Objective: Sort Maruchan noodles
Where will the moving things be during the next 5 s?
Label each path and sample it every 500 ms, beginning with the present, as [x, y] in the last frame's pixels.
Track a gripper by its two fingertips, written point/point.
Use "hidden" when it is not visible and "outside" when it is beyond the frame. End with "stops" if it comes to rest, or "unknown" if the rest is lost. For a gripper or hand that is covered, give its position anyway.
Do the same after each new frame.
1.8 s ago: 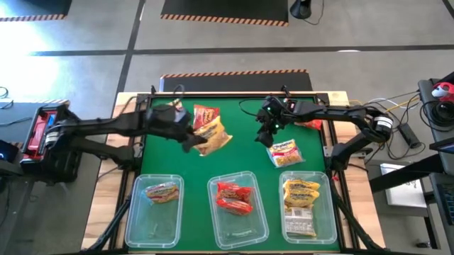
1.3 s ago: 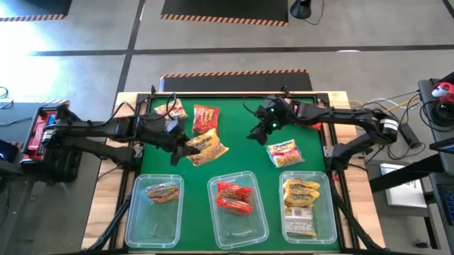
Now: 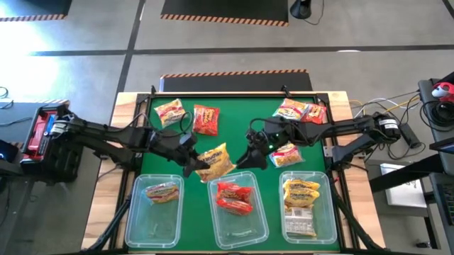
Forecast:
yellow noodle packet: [215, 163] [218, 169] [221, 176] [227, 182] [239, 184] [249, 181] [253, 179] [254, 179] [265, 175] [291, 188] [305, 195]
robot's left gripper: [208, 163]/[210, 167] [207, 170]/[209, 173] [210, 175]/[211, 178] [221, 184]/[222, 187] [231, 182]/[232, 185] [245, 180]/[246, 184] [248, 174]/[250, 177] [247, 173]/[250, 177] [246, 169]/[248, 175] stops
robot's right gripper: [237, 167]/[237, 163] [243, 174]/[241, 170] [240, 164]/[239, 161] [239, 161]/[235, 156] [243, 165]/[238, 160] [254, 178]/[248, 173] [256, 180]/[252, 175] [256, 179]/[254, 177] [266, 175]/[265, 173] [295, 189]/[294, 186] [304, 197]/[304, 193]

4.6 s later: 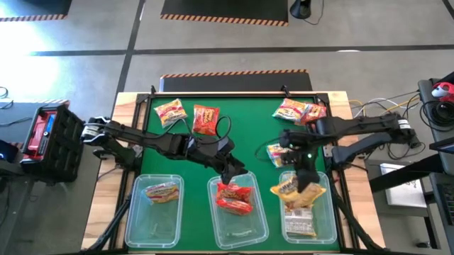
yellow noodle packet: [297, 192] [306, 196] [306, 200] [301, 203] [301, 205] [301, 207] stops
robot's left gripper: [245, 166]/[247, 172] [244, 167]/[247, 173] [244, 167]/[246, 173] [243, 168]/[246, 173] [244, 165]/[247, 170] [246, 161]/[249, 166] [246, 152]/[249, 156] [245, 135]/[248, 139] [230, 122]/[234, 124] [200, 121]/[206, 124] [196, 119]/[203, 119]
robot's right gripper: [299, 192]/[298, 190] [306, 199]/[306, 195] [310, 201]/[309, 196] [303, 204]/[302, 199] [301, 206]/[300, 199] [307, 199]/[305, 190] [293, 152]/[296, 144] [279, 145]/[283, 139] [257, 129]/[261, 126] [248, 127]/[251, 124] [248, 128]/[251, 124]

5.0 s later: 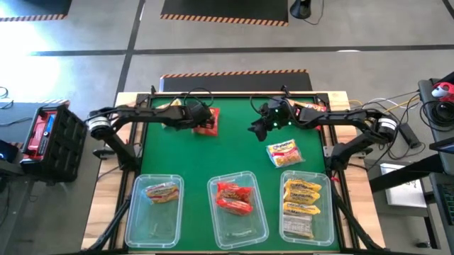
red noodle packet: [206, 120] [211, 122] [225, 132] [228, 133] [229, 133] [231, 132] [237, 127] stops
robot's left gripper: [196, 119]/[203, 119] [198, 121]/[204, 121] [219, 126]/[224, 127] [218, 127]/[221, 132] [222, 132]/[222, 138] [225, 133]/[228, 138] [233, 127]/[236, 131] [231, 125]/[233, 130] [227, 129]/[229, 134] stops
robot's right gripper: [248, 128]/[251, 124] [249, 130]/[252, 125] [250, 127]/[254, 124] [252, 133]/[257, 130] [253, 137]/[258, 133] [254, 138]/[258, 134] [252, 136]/[256, 134] [250, 129]/[254, 127] [249, 127]/[253, 125] [246, 124]/[250, 122] [239, 123]/[244, 121]

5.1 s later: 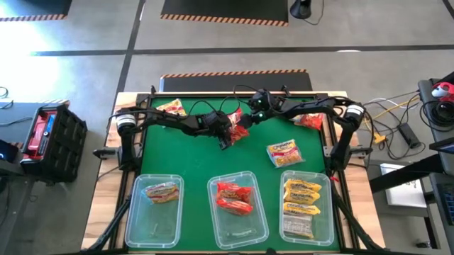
red noodle packet: [236, 126] [237, 128] [239, 130] [244, 133] [246, 151] [250, 186] [249, 200] [246, 208] [246, 212] [246, 215] [245, 217]
robot's left gripper: [228, 130]/[230, 134] [228, 130]/[231, 134] [227, 128]/[230, 132] [214, 130]/[218, 133] [214, 130]/[218, 132] [215, 133]/[219, 134] [217, 138]/[221, 139] [217, 146]/[221, 147] stops
robot's right gripper: [237, 123]/[242, 121] [237, 126]/[240, 125] [240, 128]/[242, 127] [246, 129]/[247, 128] [249, 150]/[248, 147] [251, 186]/[250, 183] [252, 203]/[252, 199] [250, 208]/[249, 202] [250, 215]/[249, 210] stops

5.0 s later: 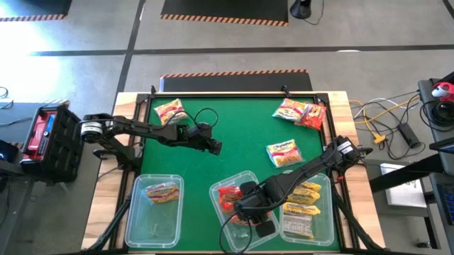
white, yellow and pink noodle packet: [284, 153] [284, 153] [284, 153] [284, 153] [284, 153] [284, 153] [284, 153] [284, 153] [284, 154] [262, 149] [262, 149]
clear plastic bin: [306, 208] [306, 208] [306, 208] [306, 208] [306, 208] [308, 211] [314, 203] [315, 212] stops
robot's left gripper: [215, 146]/[219, 147] [215, 146]/[220, 147] [215, 146]/[219, 147] [215, 146]/[219, 147] [217, 146]/[220, 149] [225, 137]/[229, 139] [233, 128]/[236, 130] stops
robot's right gripper: [251, 217]/[249, 212] [250, 216]/[249, 212] [250, 218]/[248, 209] [256, 184]/[254, 176] [270, 154]/[271, 148] [288, 163]/[288, 157] [284, 157]/[283, 151] [285, 157]/[285, 151] [284, 158]/[283, 152] [253, 148]/[253, 142] [271, 153]/[272, 147]

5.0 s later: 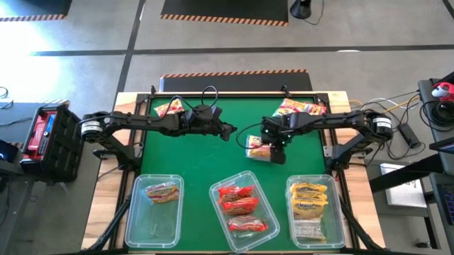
white, yellow and pink noodle packet: [262, 149] [256, 148] [239, 145] [240, 145] [241, 144] [242, 143] [243, 142] [245, 141] [244, 142] [249, 143] [250, 143]
robot's left gripper: [233, 127]/[237, 129] [233, 127]/[237, 129] [232, 129]/[235, 131] [224, 132]/[228, 134] [226, 138]/[229, 142] [230, 138]/[232, 142] [231, 142]/[233, 146] [225, 134]/[228, 136] [224, 136]/[228, 138] [237, 139]/[241, 142] [235, 140]/[238, 142]
robot's right gripper: [271, 153]/[272, 147] [263, 152]/[263, 147] [249, 145]/[249, 139] [245, 154]/[246, 149] [247, 152]/[249, 148] [254, 155]/[256, 151] [257, 154]/[259, 150] stops

